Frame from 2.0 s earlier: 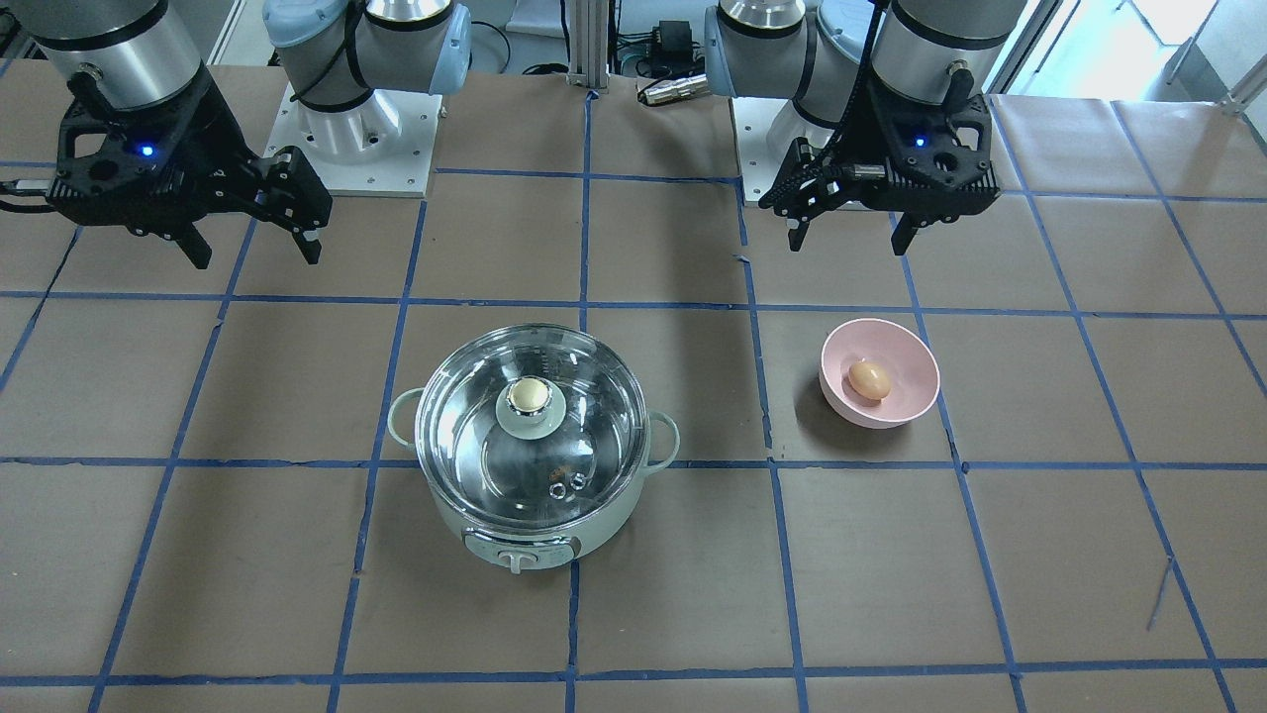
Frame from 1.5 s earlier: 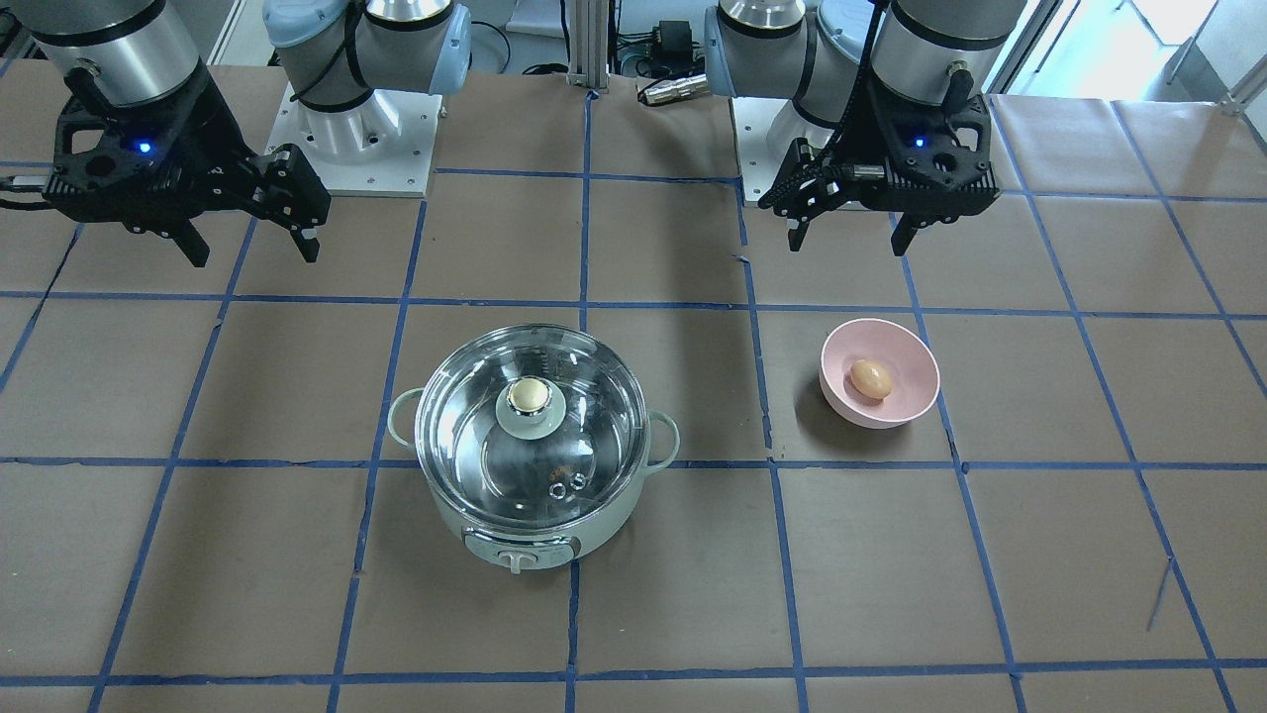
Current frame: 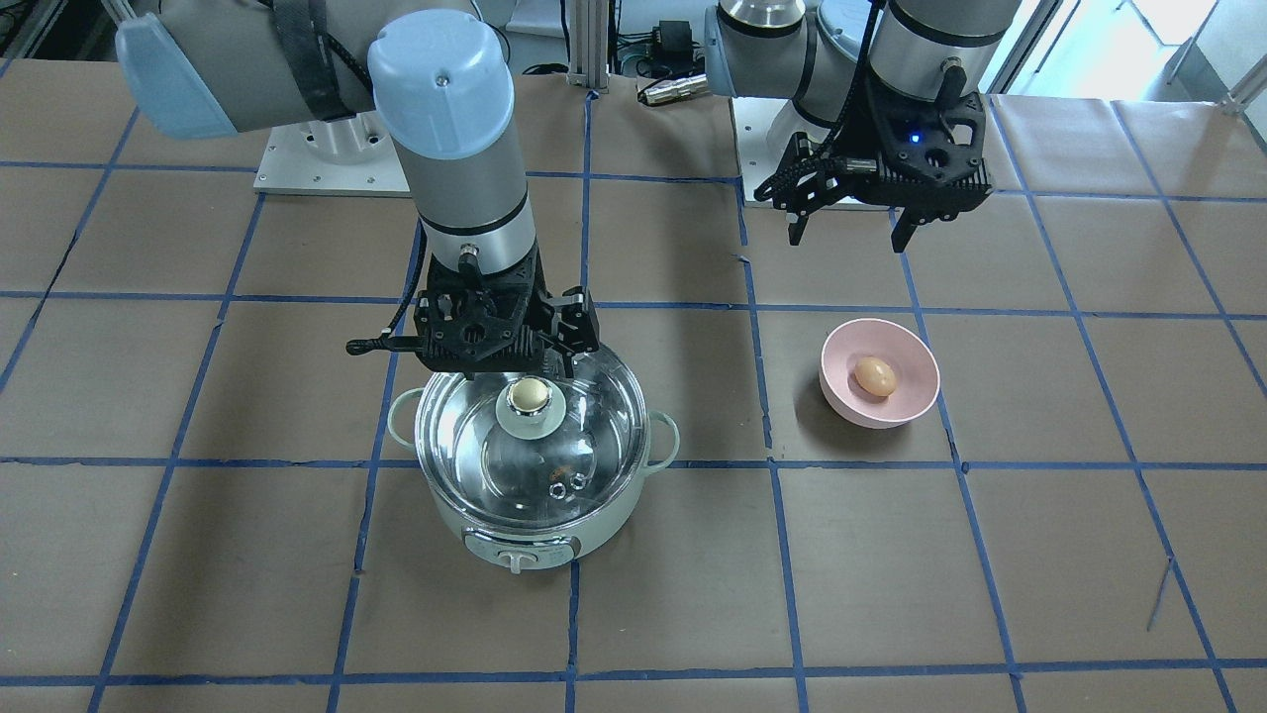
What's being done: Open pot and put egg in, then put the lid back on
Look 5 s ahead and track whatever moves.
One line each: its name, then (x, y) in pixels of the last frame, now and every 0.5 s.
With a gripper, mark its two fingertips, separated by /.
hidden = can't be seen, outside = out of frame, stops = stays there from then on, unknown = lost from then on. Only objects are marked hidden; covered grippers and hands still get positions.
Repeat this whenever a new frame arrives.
glass pot lid: (533, 424) (533, 424) (533, 424) (532, 424) (531, 424) (531, 424) (455, 397) (357, 362) (259, 328) (210, 299) (216, 296)
robot's left gripper: (890, 247)/(796, 240) (902, 250)/(809, 245) (932, 286)/(848, 281) (927, 342)/(854, 339) (910, 361)/(842, 359) (904, 364)/(839, 363) (898, 365)/(834, 364) (896, 366)/(833, 364) (902, 369)/(839, 368) (899, 370)/(838, 369) (890, 375)/(847, 375)
robot's right gripper: (563, 370)/(473, 371) (567, 387)/(481, 387) (568, 397)/(483, 395) (566, 402)/(486, 401) (555, 405)/(499, 404) (549, 406)/(504, 405) (540, 402)/(493, 402) (455, 371)/(403, 370) (287, 299)/(229, 297) (231, 266)/(172, 266) (237, 258)/(179, 259)

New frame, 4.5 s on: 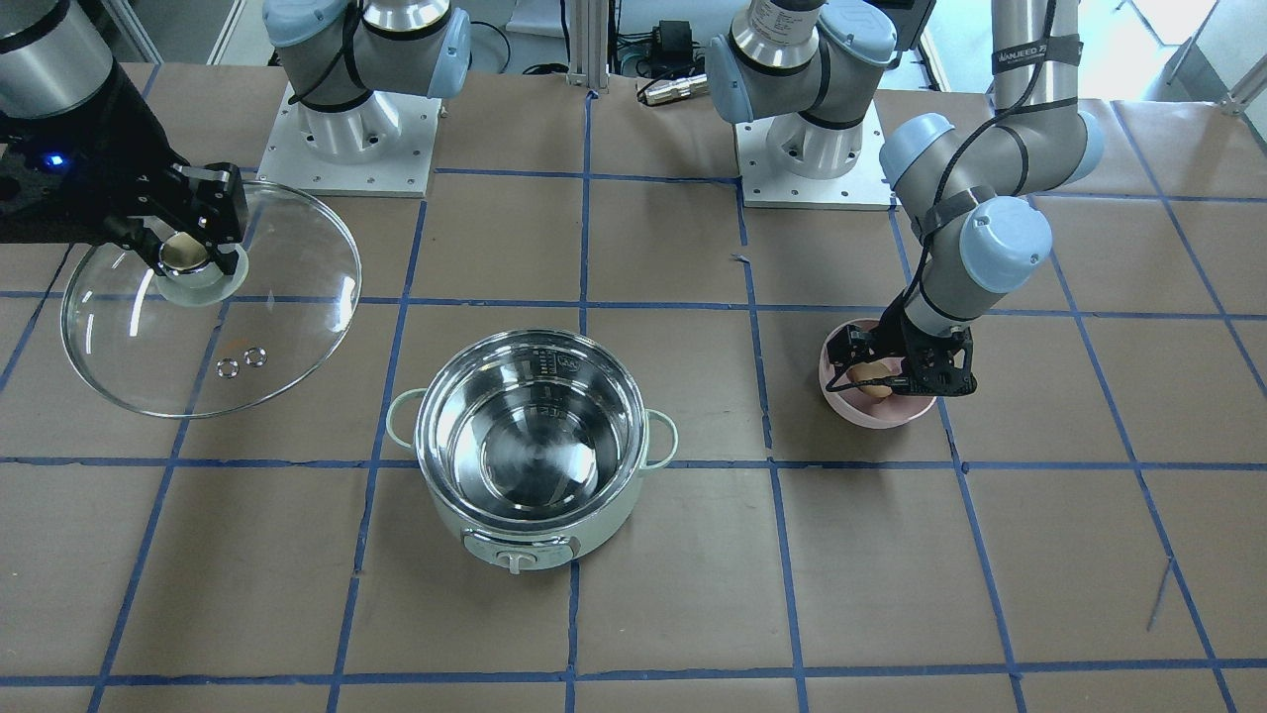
glass pot lid: (210, 299) (216, 296) (222, 294) (228, 291) (228, 287) (230, 285) (232, 285) stops
brown egg: (871, 378) (872, 380) (874, 381) (877, 382) (894, 379) (866, 392) (790, 415) (690, 438) (591, 461) (549, 466) (551, 456)
robot's left gripper: (899, 370)/(838, 369) (890, 375)/(847, 375) (884, 377)/(852, 377) (888, 378)/(855, 378) (908, 377)/(872, 379) (901, 369)/(862, 372) (755, 419)/(711, 421) (591, 438)/(548, 438) (563, 461)/(524, 457) (568, 451)/(528, 447) (583, 437)/(509, 428)
robot's right gripper: (231, 266)/(172, 266) (237, 258)/(179, 259) (242, 258)/(185, 259) (244, 258)/(187, 260) (245, 253)/(188, 254) stops

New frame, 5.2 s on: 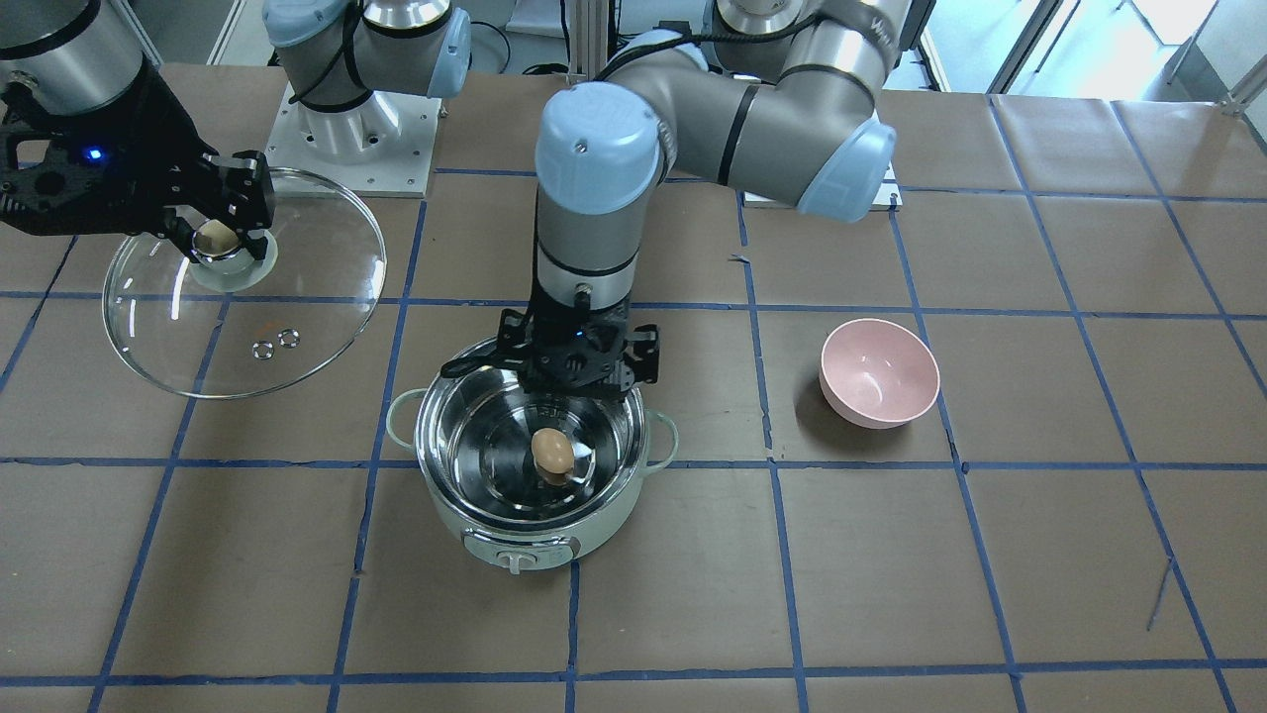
glass pot lid: (244, 283) (333, 314) (415, 344) (474, 372) (532, 400) (535, 405) (533, 409) (531, 414) stops
robot's left gripper: (617, 398)/(533, 390) (737, 285)/(645, 281) (794, 273)/(701, 262) (857, 259)/(762, 246) (861, 253)/(767, 240) stops
robot's right gripper: (260, 251)/(204, 253) (322, 265)/(267, 267) (449, 314)/(397, 316) (542, 361)/(493, 363) (559, 376)/(511, 378) (554, 378)/(507, 380) (551, 378)/(504, 381) (550, 384)/(504, 388) (550, 388)/(503, 391) (552, 388)/(501, 392) (547, 391)/(487, 395)

